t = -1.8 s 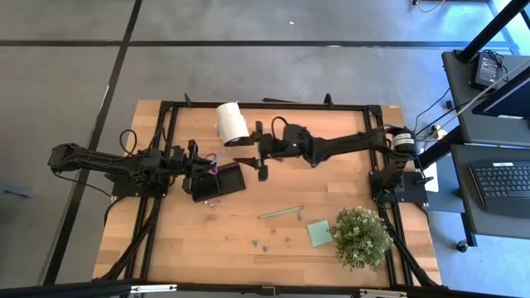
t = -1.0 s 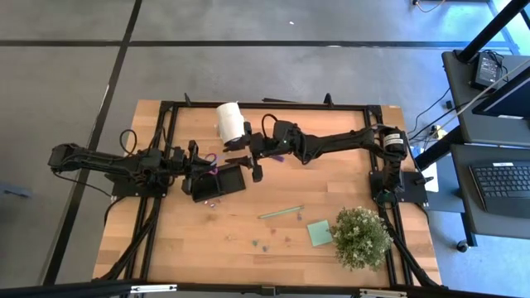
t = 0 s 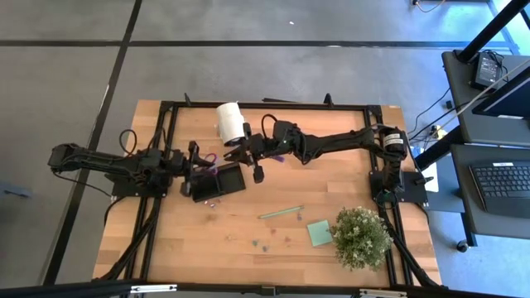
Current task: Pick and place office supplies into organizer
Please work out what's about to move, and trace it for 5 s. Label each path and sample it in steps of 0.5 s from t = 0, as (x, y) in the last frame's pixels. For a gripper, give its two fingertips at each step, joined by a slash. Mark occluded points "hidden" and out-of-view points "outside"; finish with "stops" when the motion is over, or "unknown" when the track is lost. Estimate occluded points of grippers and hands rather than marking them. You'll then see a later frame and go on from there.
lavender pen: (217, 160) (215, 161) (214, 162) (208, 168) (206, 173) (205, 176) stops
robot's left gripper: (217, 166)/(216, 172) (215, 160)/(214, 170) (214, 155)/(213, 166) (214, 155)/(213, 166) (214, 155)/(214, 166) (214, 155)/(214, 166) (214, 156)/(213, 166) (215, 159)/(214, 169) (217, 161)/(216, 171) stops
robot's right gripper: (225, 159)/(225, 157) (225, 157)/(225, 156) (222, 159)/(222, 158) (207, 164)/(207, 162) (207, 167)/(206, 166) (207, 170)/(206, 165) (226, 170)/(224, 165) (282, 184)/(282, 179) (295, 201)/(294, 196) (300, 208)/(300, 202) (303, 210)/(302, 205)

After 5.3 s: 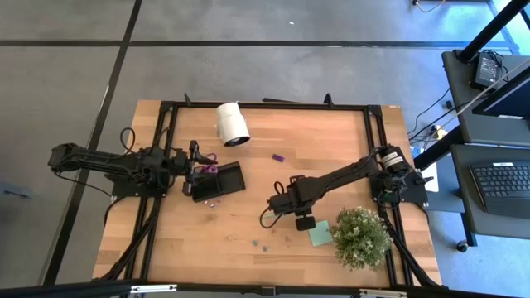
green pencil: (281, 213) (281, 213) (281, 213) (281, 212) (281, 210) (282, 200) (283, 186) (279, 168) (265, 166) (260, 169) (258, 171)
robot's left gripper: (218, 164)/(217, 174) (218, 164)/(217, 174) (218, 164)/(217, 174) (218, 164)/(217, 174) (218, 164)/(217, 174) (218, 163)/(217, 173) (223, 165)/(221, 176) (243, 163)/(242, 170) (256, 166)/(257, 170) (259, 169)/(259, 173) (258, 175)/(258, 177)
robot's right gripper: (300, 209)/(299, 204) (300, 211)/(300, 206) (303, 212)/(302, 207) (303, 211)/(302, 209) (303, 211)/(303, 209) (304, 199)/(304, 197) (300, 181)/(300, 179) (293, 159)/(293, 158) (286, 155)/(286, 154) (281, 156)/(280, 155) (280, 155)/(279, 154)

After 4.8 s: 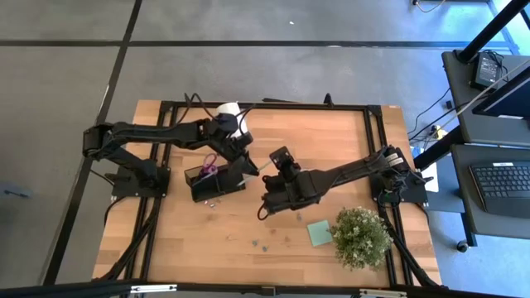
green pencil: (258, 171) (258, 171) (258, 171) (259, 172) (262, 167) (252, 163) (248, 166) stops
robot's left gripper: (259, 173)/(258, 175) (258, 175)/(258, 177) (257, 176)/(257, 176) (257, 175)/(257, 175) (259, 170)/(259, 171) (251, 164)/(250, 165) (248, 168)/(248, 169) (248, 168)/(248, 169) (248, 168)/(248, 169) (249, 165)/(248, 166) (248, 163)/(247, 170)
robot's right gripper: (281, 155)/(280, 154) (280, 155)/(279, 154) (280, 156)/(279, 154) (280, 164)/(276, 153) (281, 172)/(282, 156) (269, 166)/(269, 149) (263, 164)/(264, 147) (258, 170)/(258, 154) (258, 166)/(258, 157) stops

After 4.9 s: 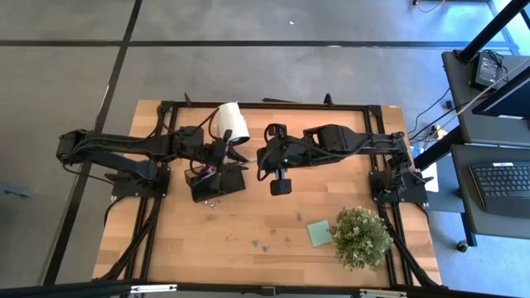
green pencil: (248, 163) (246, 161) (223, 170) (210, 164) (208, 165) (206, 168) (205, 171) (203, 173) stops
robot's left gripper: (249, 163)/(248, 168) (228, 154)/(226, 165) (206, 148)/(204, 158) (205, 149)/(204, 158) (205, 149)/(204, 158) (205, 149)/(204, 158) (204, 150)/(204, 159) (204, 150)/(204, 159) (204, 151)/(203, 160) stops
robot's right gripper: (259, 163)/(259, 161) (255, 163)/(255, 161) (229, 169)/(228, 166) (216, 158)/(216, 156) (215, 163)/(214, 161) (214, 163)/(214, 161) (214, 163)/(213, 160) (218, 161)/(217, 152) (263, 165)/(262, 153) (273, 164)/(274, 153) (276, 156)/(277, 147)

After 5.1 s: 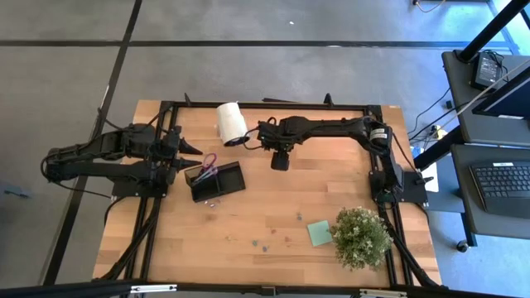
robot's right gripper: (278, 155)/(280, 146) (275, 152)/(278, 143) (276, 154)/(280, 145) (275, 156)/(281, 144) (275, 162)/(280, 150) (276, 164)/(280, 154) (277, 161)/(279, 156) (278, 159)/(279, 157) (272, 157)/(273, 154) (255, 173)/(255, 170) (224, 191)/(224, 188)

